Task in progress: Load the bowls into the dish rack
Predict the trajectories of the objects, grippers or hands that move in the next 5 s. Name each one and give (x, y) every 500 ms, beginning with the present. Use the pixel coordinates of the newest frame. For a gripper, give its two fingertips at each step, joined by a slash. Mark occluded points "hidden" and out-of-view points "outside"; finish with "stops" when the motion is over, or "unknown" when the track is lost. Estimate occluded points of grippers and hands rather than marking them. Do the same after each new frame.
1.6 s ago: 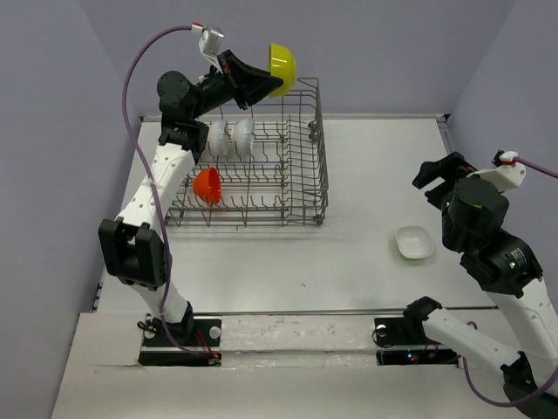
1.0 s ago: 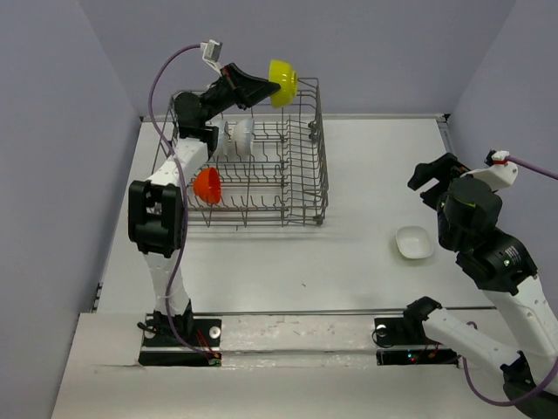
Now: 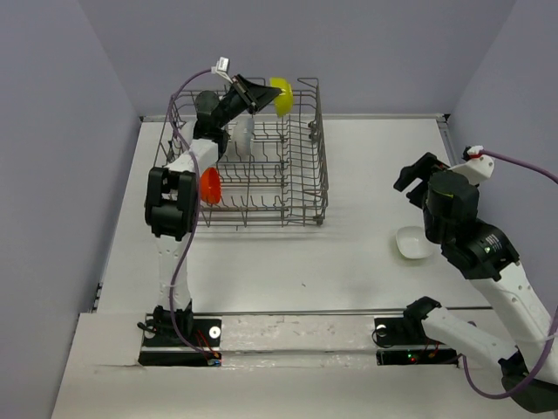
yellow-green bowl: (281, 97) (286, 107) (292, 117) (297, 125) (302, 129) (301, 137) (300, 138) (299, 138) (295, 137) stops
robot's left gripper: (280, 89)/(280, 89) (294, 100)/(294, 100) (296, 112)/(296, 111) (297, 117)/(298, 117) (305, 121)/(305, 121) (304, 129)/(304, 129) (302, 130)/(302, 130) (300, 131)/(300, 131) (297, 130)/(297, 130) stops
robot's right gripper: (405, 167)/(429, 181) (404, 170)/(429, 184) (403, 172)/(428, 186) (403, 172)/(427, 186) (405, 172)/(429, 186) (406, 173)/(429, 187) (406, 173)/(429, 187) (405, 174)/(429, 188) (399, 176)/(423, 189) (349, 155)/(374, 162) (322, 148)/(344, 152)

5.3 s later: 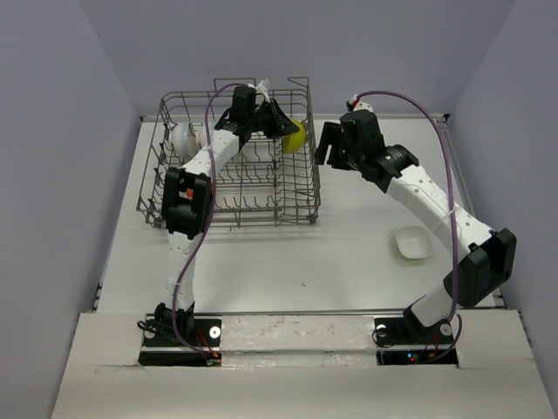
yellow-green bowl: (293, 137) (295, 132) (296, 127) (298, 127) (301, 136) (302, 137) (301, 140) (301, 143) (303, 148) (301, 142) (301, 142)
robot's left gripper: (296, 129)/(296, 129) (292, 122)/(292, 122) (293, 120)/(294, 120) (304, 121)/(305, 121) (304, 129)/(304, 129) (302, 128)/(302, 128) (301, 128)/(301, 128) (302, 135)/(302, 133) (303, 136)/(303, 136) (300, 132)/(300, 132) (299, 133)/(299, 133)
robot's right gripper: (316, 154)/(337, 157) (314, 162)/(330, 164) (315, 162)/(315, 162) stops

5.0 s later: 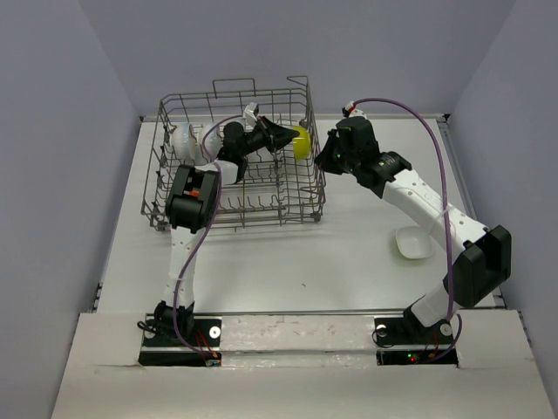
robot's left gripper: (299, 133)/(299, 133) (304, 138)/(304, 135) (303, 137)/(303, 136) (302, 138)/(303, 136) (302, 138)/(302, 136) (299, 134)/(300, 131) (295, 133)/(297, 130) (299, 131)/(302, 129) (302, 138)/(305, 136) (306, 141)/(309, 139) (308, 144)/(308, 144)

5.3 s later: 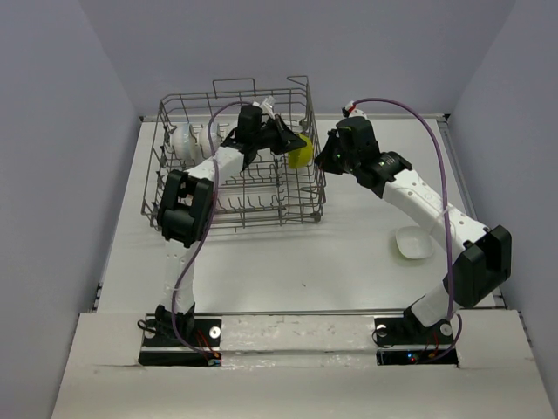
yellow-green bowl: (300, 151) (303, 150) (305, 145) (305, 146) (305, 145) (304, 148) (302, 155) (299, 159) (293, 156) (287, 154) (282, 152)
robot's left gripper: (307, 144)/(307, 144) (305, 140)/(305, 140) (304, 135)/(304, 135) (305, 135)/(305, 135) (307, 133)/(308, 132) (304, 137)/(304, 137) (301, 147)/(301, 147) (295, 147)/(295, 147) (288, 148)/(288, 148) (281, 144)/(281, 144) (276, 146)/(276, 146)

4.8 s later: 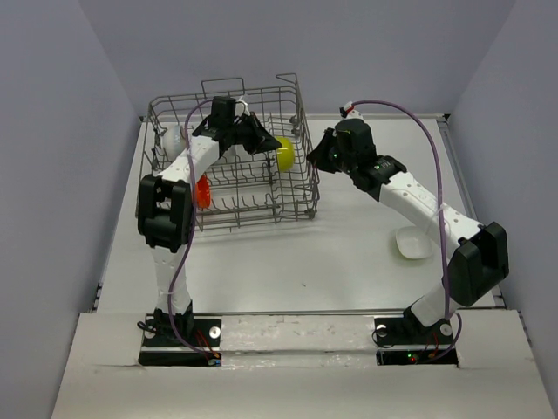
yellow-green bowl: (284, 154) (279, 149) (279, 142) stops
robot's left gripper: (278, 146)/(278, 146) (274, 146)/(274, 146) (238, 148)/(238, 148) (239, 149)/(239, 149) (242, 109)/(250, 107) (239, 114)/(247, 112) (257, 113)/(266, 111) (253, 116)/(264, 115) stops
robot's right gripper: (310, 157)/(310, 157) (308, 157)/(308, 157) (308, 156)/(308, 156) (308, 156)/(308, 156) (308, 156)/(312, 157) (308, 149)/(326, 153) (364, 139)/(384, 147) (422, 190)/(438, 201) (429, 221)/(439, 230) (426, 233)/(436, 242) (426, 237)/(435, 247)

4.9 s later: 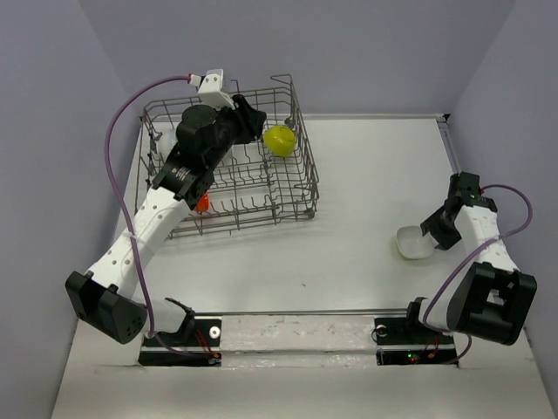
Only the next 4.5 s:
square bowl with white inside: (414, 243) (414, 243) (414, 243) (414, 243) (414, 243) (415, 242) (414, 235) (408, 221) (405, 216) (404, 213)
robot's left gripper: (252, 114)/(265, 113) (253, 115)/(265, 115) (253, 116)/(265, 115) (254, 117)/(266, 116) (255, 117)/(267, 117) (256, 118)/(268, 118) (256, 118)/(268, 118) (257, 119)/(269, 119) (258, 120)/(270, 120) (274, 125)/(286, 126)
robot's right gripper: (426, 236)/(436, 246) (423, 241)/(431, 249) (417, 246)/(424, 253) (415, 249)/(418, 252) (413, 248)/(415, 251) (411, 232)/(414, 235) (406, 226)/(409, 229) (399, 208)/(401, 211) (397, 194)/(399, 197) (422, 198)/(425, 202)

